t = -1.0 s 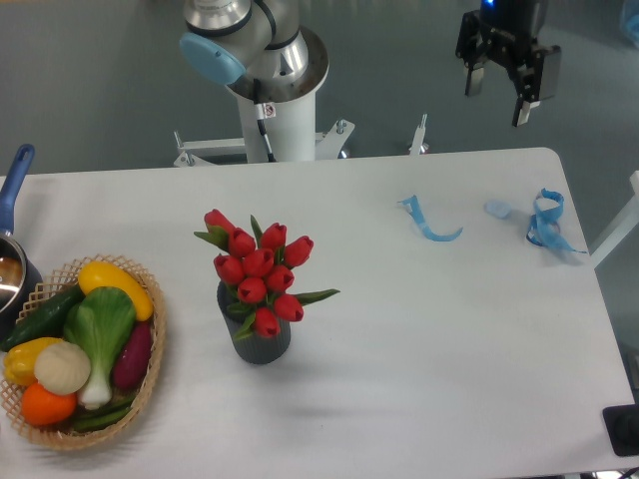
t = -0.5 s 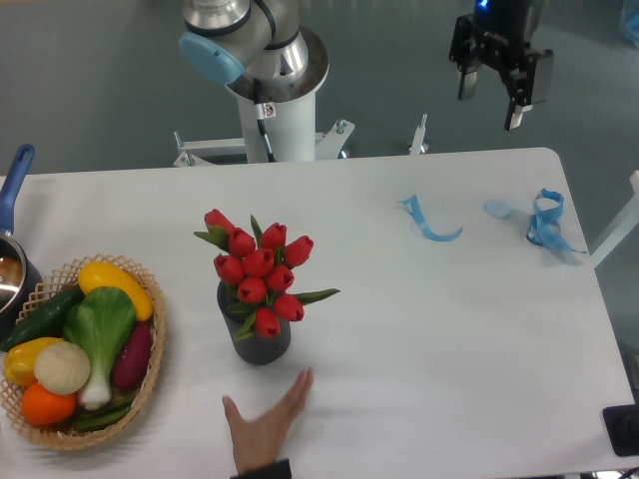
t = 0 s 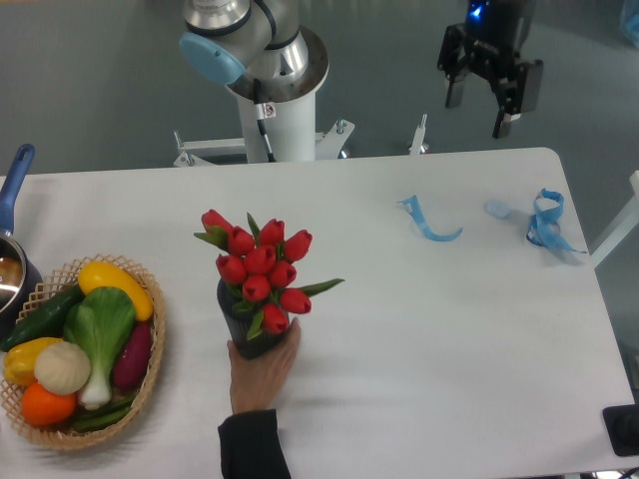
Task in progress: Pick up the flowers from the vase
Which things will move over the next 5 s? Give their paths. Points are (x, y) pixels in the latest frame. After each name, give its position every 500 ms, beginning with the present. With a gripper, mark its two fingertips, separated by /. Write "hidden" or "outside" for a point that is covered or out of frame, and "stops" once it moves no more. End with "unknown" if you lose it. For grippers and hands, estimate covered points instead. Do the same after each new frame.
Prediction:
red tulip bouquet: (262, 276) (270, 286) (278, 297) (285, 304) stops
dark grey ribbed vase: (253, 314) (259, 323) (265, 332) (270, 338) stops
gripper: (498, 132)/(454, 105) (479, 145)/(430, 120) (446, 166)/(395, 139) (400, 208)/(350, 177) (364, 260)/(315, 222) (343, 299)/(298, 260) (318, 311)/(275, 268) (310, 317)/(269, 273) (301, 330)/(262, 284) (293, 335)/(258, 293) (286, 330)/(259, 297)

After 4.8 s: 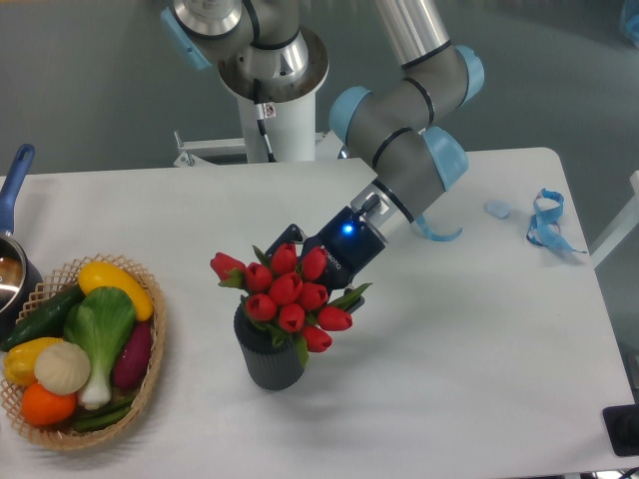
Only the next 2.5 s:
red tulip bouquet: (284, 304) (279, 301) (284, 282) (284, 247) (333, 213) (426, 185)
gripper: (292, 331)/(260, 294) (279, 324)/(262, 303) (284, 307)/(265, 287) (282, 273)/(259, 252) (329, 248)/(302, 228) (423, 221)/(393, 206)

